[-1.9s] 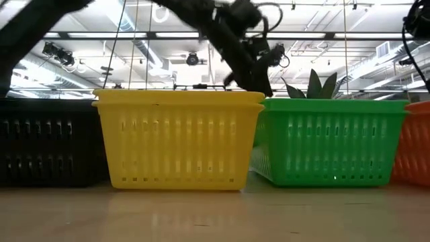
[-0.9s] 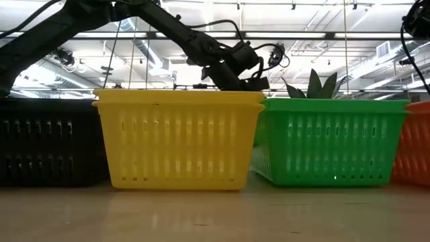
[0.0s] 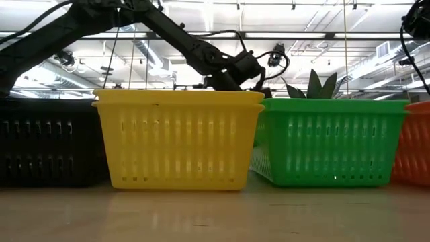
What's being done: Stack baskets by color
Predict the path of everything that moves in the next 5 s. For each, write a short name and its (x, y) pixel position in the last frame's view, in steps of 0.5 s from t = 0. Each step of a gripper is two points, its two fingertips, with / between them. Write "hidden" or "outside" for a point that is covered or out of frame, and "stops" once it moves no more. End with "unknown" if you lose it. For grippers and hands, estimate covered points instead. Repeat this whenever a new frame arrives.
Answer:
blue plastic basket: hidden (247, 103) (103, 57) hidden hidden hidden hidden hidden hidden hidden hidden
robot's left gripper: (268, 139)/(268, 140) (250, 89)/(250, 89) (107, 36)/(106, 35) outside outside outside outside outside outside outside outside

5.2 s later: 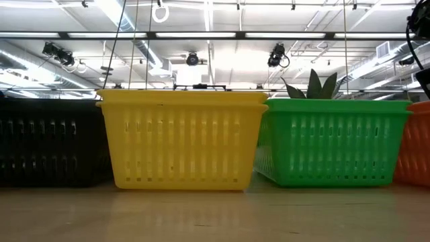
stack of green baskets: (330, 142) (330, 142) (330, 142) (330, 142) (330, 142) (330, 142) (329, 142) (324, 142) (320, 142) (327, 142) (335, 135)
stack of orange baskets: (422, 144) (422, 144) (422, 144) (422, 144) (422, 144) (422, 144) (421, 143) (415, 143) (411, 143) (414, 143) (419, 144)
robot's left gripper: outside outside outside outside outside (140, 104)/(140, 104) (148, 119)/(148, 119) (137, 118)/(137, 118) (179, 74)/(179, 74) (257, 121)/(257, 121) (280, 129)/(280, 129)

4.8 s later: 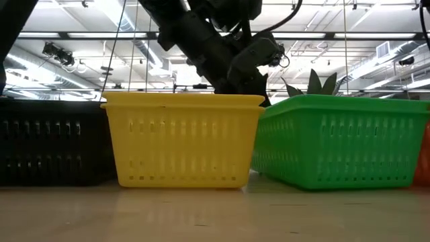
stack of green baskets: (338, 141) (330, 126) (322, 111) (323, 111) (334, 135) (333, 140) (328, 139) (329, 139) (329, 140) (332, 140) (343, 138)
robot's left gripper: (280, 128)/(280, 128) (285, 123)/(285, 123) (290, 111)/(290, 111) (292, 123)/(292, 123) (295, 101)/(295, 101) (298, 113)/(298, 113) (296, 96)/(296, 96) (286, 113)/(286, 113) (291, 104)/(291, 104) (277, 137)/(277, 137) (282, 120)/(283, 120)
robot's right gripper: outside outside outside outside outside outside (421, 144)/(421, 144) outside outside outside outside

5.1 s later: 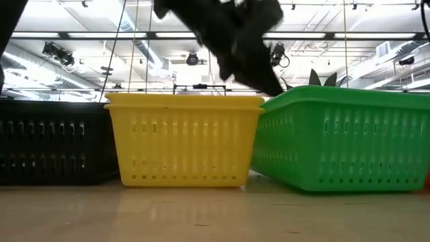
robot's left gripper: (284, 101)/(285, 101) (291, 63)/(291, 63) (299, 40)/(299, 40) (216, 59)/(216, 59) (172, 45)/(172, 44) (132, 53)/(132, 52) (126, 75)/(126, 74) (125, 70)/(125, 70) (124, 69)/(124, 69) (120, 72)/(120, 72) (109, 59)/(109, 59)
robot's right gripper: outside outside outside outside (401, 28)/(401, 28) (374, 19)/(374, 19) (365, 39)/(365, 39) (339, 57)/(339, 57) (336, 60)/(336, 60) (346, 54)/(345, 55) (346, 54)/(345, 55)

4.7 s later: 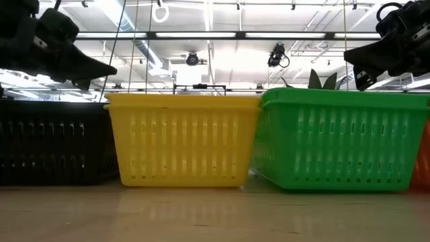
robot's left gripper: (116, 69)/(116, 69) (111, 56)/(111, 56) (112, 59)/(112, 59) (113, 56)/(112, 56) stops

